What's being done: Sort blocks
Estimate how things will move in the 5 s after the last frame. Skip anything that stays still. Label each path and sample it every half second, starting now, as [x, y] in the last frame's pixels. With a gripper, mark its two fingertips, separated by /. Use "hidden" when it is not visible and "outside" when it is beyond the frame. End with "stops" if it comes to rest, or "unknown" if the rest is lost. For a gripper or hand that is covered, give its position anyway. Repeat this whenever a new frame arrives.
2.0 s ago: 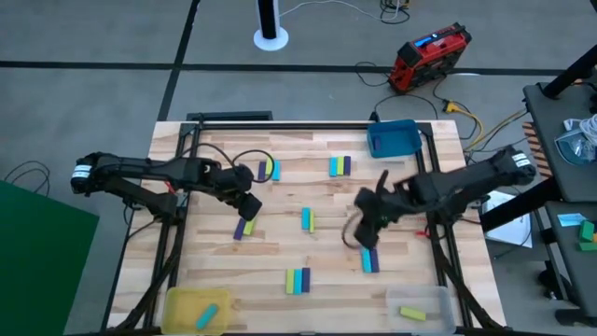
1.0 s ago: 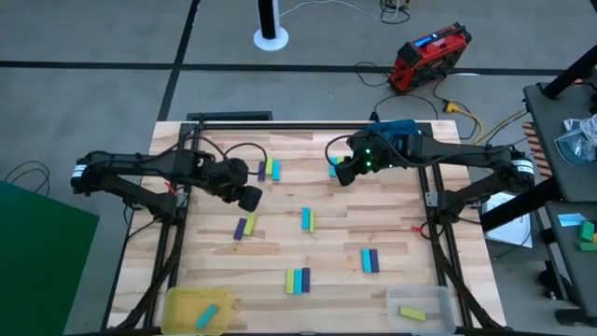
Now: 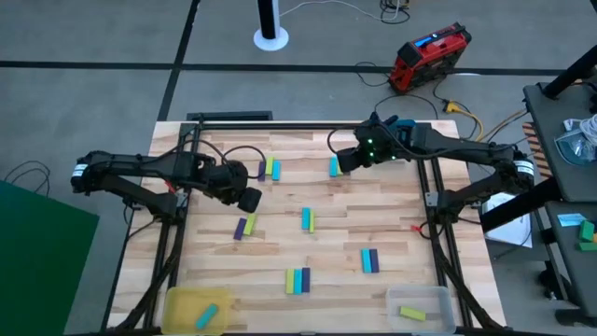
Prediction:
left gripper: [243, 189]/[255, 189] [243, 189]/[255, 189] [242, 190]/[254, 190] [239, 196]/[252, 196] [237, 208]/[250, 211] [235, 217]/[248, 221] [233, 224]/[246, 229] [232, 226]/[245, 231] [233, 226]/[245, 231] stops

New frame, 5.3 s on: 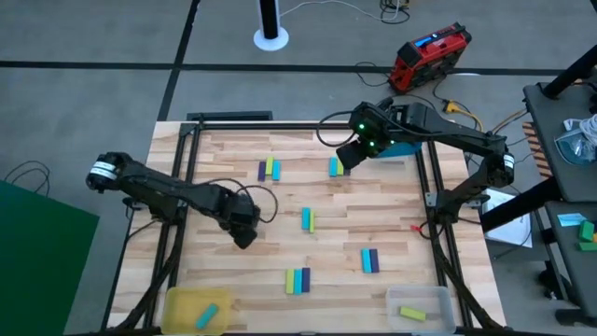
left gripper: [238, 222]/[246, 225] [265, 183]/[270, 190] [275, 178]/[279, 186] [281, 175]/[285, 183] [283, 175]/[288, 184] [279, 175]/[285, 187] [273, 175]/[280, 189] stops
right gripper: [353, 161]/[342, 161] [329, 165]/[322, 156] [309, 175]/[302, 165] [296, 181]/[290, 171] [294, 179]/[290, 172] [317, 166]/[314, 159] [359, 136]/[354, 131] [379, 135]/[373, 131] [391, 135]/[384, 132] stops

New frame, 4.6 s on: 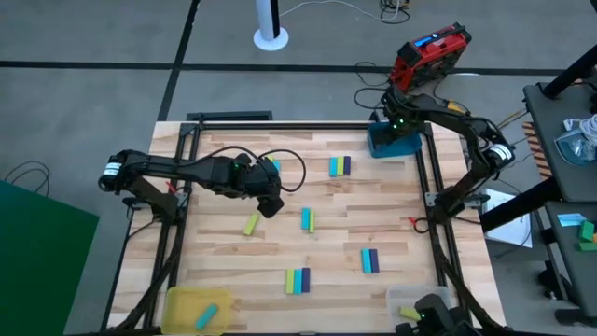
left gripper: [273, 174]/[280, 188] [273, 174]/[280, 188] [273, 174]/[280, 188] [273, 174]/[280, 188] [273, 174]/[280, 188] [273, 174]/[280, 188] [273, 174]/[280, 188] [271, 179]/[279, 193] [269, 187]/[277, 199] stops
right gripper: [392, 139]/[384, 136] [393, 139]/[384, 136] [394, 137]/[382, 133] [397, 130]/[384, 125] [403, 118]/[390, 113] [394, 136]/[382, 131] [396, 137]/[385, 131] [388, 127]/[379, 119] [378, 115]/[372, 104] [376, 117]/[370, 105] [373, 124]/[368, 113]

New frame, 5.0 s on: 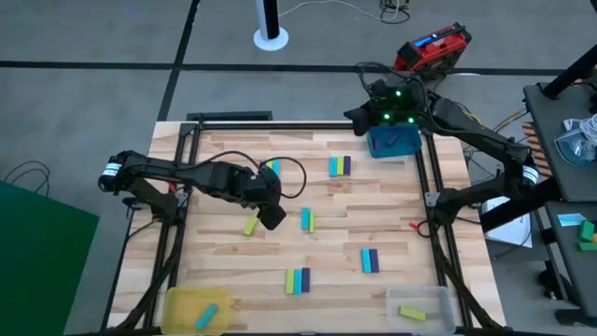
yellow-green block: [251, 224] [251, 224] [251, 224] [251, 224] [251, 224] [251, 224] hidden hidden [288, 194] [292, 193] [293, 192]
left gripper: [271, 186]/[279, 198] [268, 167]/[278, 177] [261, 182]/[272, 190] [253, 197]/[267, 203] [248, 215]/[262, 220] [245, 221]/[258, 227] [249, 222]/[257, 226] [272, 202]/[278, 207] [283, 192]/[287, 199] stops
right gripper: [373, 124]/[368, 113] [373, 157]/[365, 147] [378, 161]/[368, 153] [382, 166]/[371, 159] [382, 166]/[371, 160] [382, 166]/[371, 160] [376, 163]/[367, 155] [345, 169]/[339, 158] [306, 185]/[299, 181] [300, 190]/[294, 183] [298, 191]/[294, 185]

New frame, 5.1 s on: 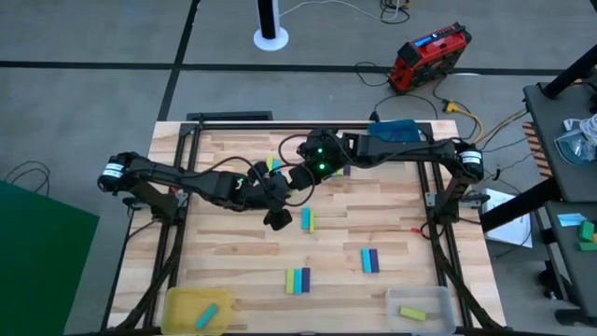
yellow-green block: [293, 192] [307, 195] hidden hidden hidden hidden [427, 299] stops
left gripper: [286, 190]/[290, 199] [282, 186]/[287, 201] [280, 182]/[285, 196] [280, 177]/[285, 191] [280, 177]/[285, 191] [279, 178]/[285, 192] [277, 181]/[283, 195] [273, 191]/[281, 203] [269, 210]/[280, 219] [268, 234]/[282, 239] [275, 257]/[289, 258]
right gripper: [298, 191]/[294, 186] [313, 195]/[310, 189] [384, 213]/[382, 205] [424, 279]/[422, 272] [426, 302]/[427, 294] [421, 295]/[422, 282] [392, 240]/[390, 226] [367, 188]/[363, 174] [362, 169]/[356, 158] stops

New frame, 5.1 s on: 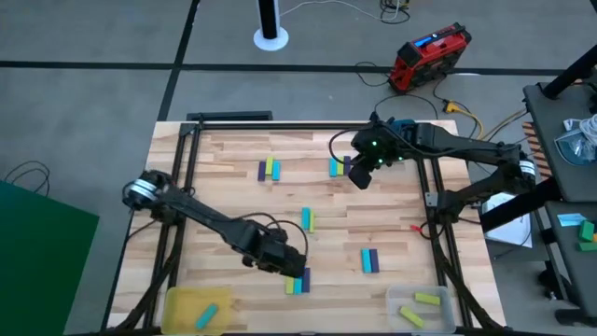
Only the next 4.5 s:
left gripper: [276, 261]/[290, 262] [284, 272]/[298, 272] [283, 276]/[296, 276] [282, 278]/[295, 278] [281, 279]/[294, 279] [281, 279]/[293, 279] [281, 280]/[292, 280] stops

